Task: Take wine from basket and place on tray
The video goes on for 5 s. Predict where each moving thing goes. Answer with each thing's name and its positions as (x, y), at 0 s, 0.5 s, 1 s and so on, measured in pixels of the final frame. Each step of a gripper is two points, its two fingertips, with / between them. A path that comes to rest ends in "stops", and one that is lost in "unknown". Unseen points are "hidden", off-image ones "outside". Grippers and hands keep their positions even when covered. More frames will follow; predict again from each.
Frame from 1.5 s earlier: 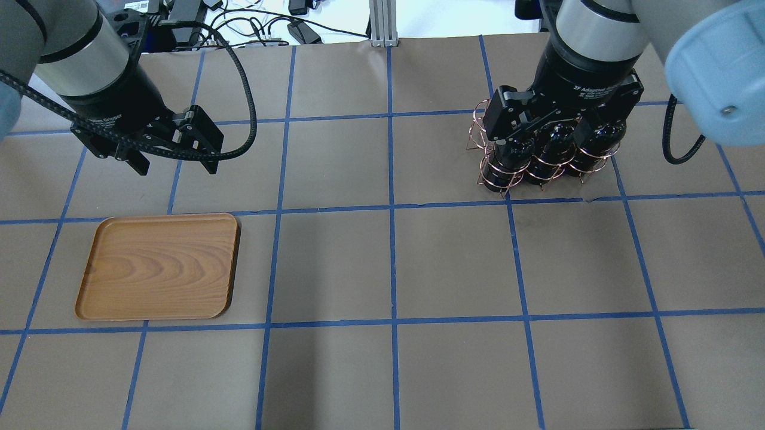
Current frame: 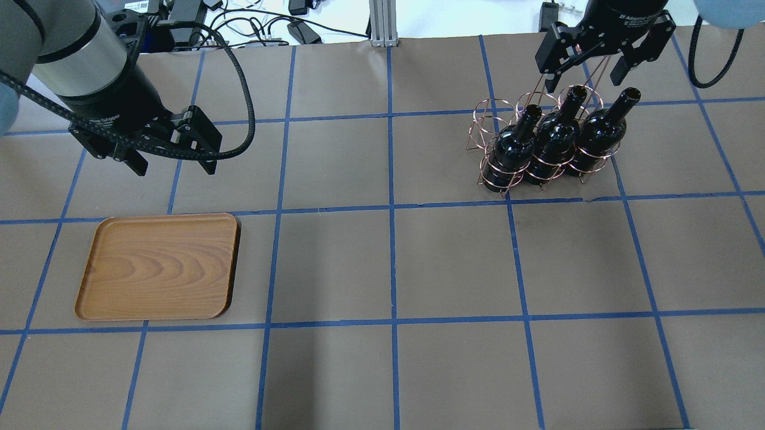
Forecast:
dark wine bottle: (556, 137) (556, 137) (556, 137) (556, 137) (556, 137) (559, 133) (578, 119) (581, 129) (504, 166) (393, 191) (339, 219)
robot's left gripper: (150, 168)/(213, 167) (152, 171)/(215, 170) (151, 172)/(214, 171) (152, 172)/(215, 170) (152, 173)/(215, 172) (151, 173)/(214, 172) (149, 172)/(212, 171) (148, 172)/(211, 171) (136, 171)/(201, 172) (122, 169)/(188, 171) (97, 165)/(163, 166)
robot's right gripper: (552, 88)/(612, 82) (544, 88)/(596, 79) (545, 93)/(587, 84) (558, 104)/(594, 97) (561, 106)/(590, 101) (568, 103)/(585, 100) (595, 80)/(616, 76) (609, 83)/(634, 80) (505, 129)/(529, 129) (381, 158)/(401, 162) (323, 186)/(342, 192)

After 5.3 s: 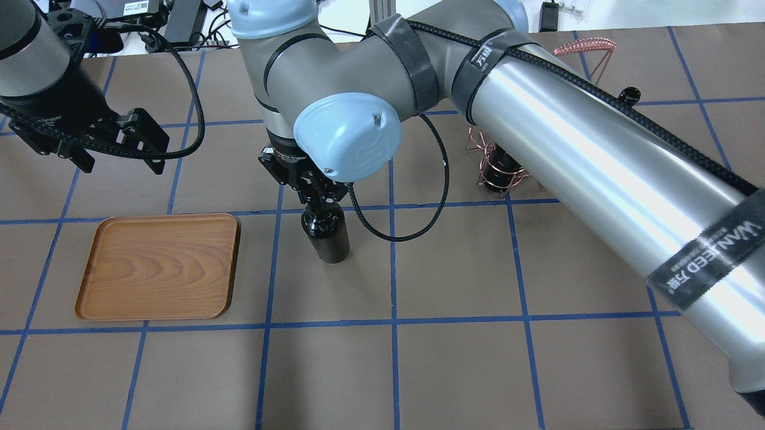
robot's left gripper: (96, 165)/(161, 166) (96, 165)/(161, 166) (96, 164)/(161, 166) (114, 165)/(177, 167) (175, 160)/(238, 166) (240, 170)/(300, 176) (268, 190)/(323, 196) (287, 199)/(335, 205) (295, 201)/(334, 207) (299, 203)/(329, 208) (297, 203)/(320, 208)
robot's right gripper: (312, 198)/(330, 204) (299, 187)/(340, 199) (359, 143)/(419, 152) (514, 127)/(584, 122) (540, 101)/(610, 94) (534, 97)/(602, 91) (533, 98)/(601, 92) (536, 98)/(604, 92) stops

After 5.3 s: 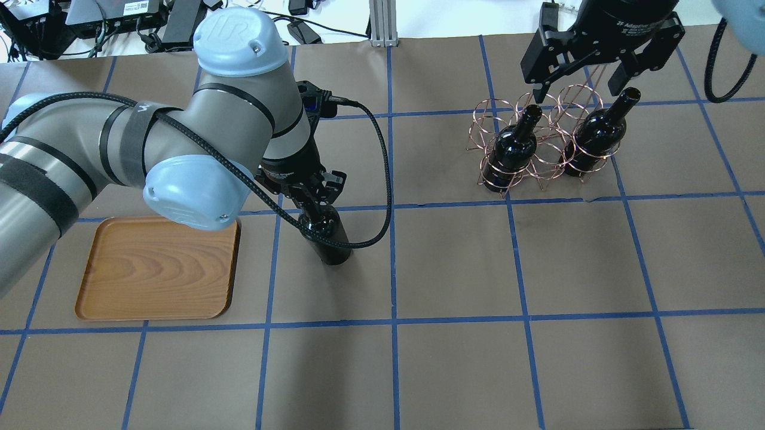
dark wine bottle: (325, 229) (283, 203) (210, 190) (132, 199) (124, 222) (134, 241) (128, 240) (124, 239) (130, 237) stops
robot's left gripper: (301, 202)/(319, 206) (278, 177)/(297, 180) (172, 148)/(192, 153) (90, 159)/(109, 164) (83, 183)/(101, 188) (94, 204)/(111, 209) (94, 206)/(111, 211) (81, 205)/(99, 209) (87, 203)/(104, 207) (89, 205)/(106, 209) (79, 203)/(111, 209)

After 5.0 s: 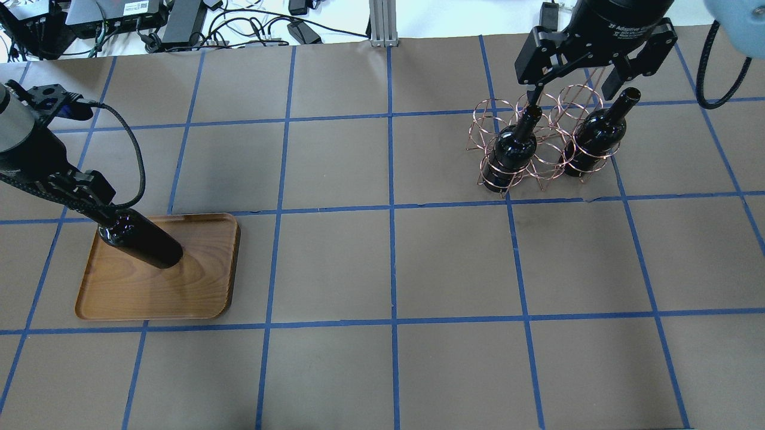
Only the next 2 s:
robot's left gripper: (79, 203)/(110, 209) (50, 187)/(108, 189) (83, 166)/(148, 164) (143, 170)/(208, 167) (168, 172)/(232, 168)

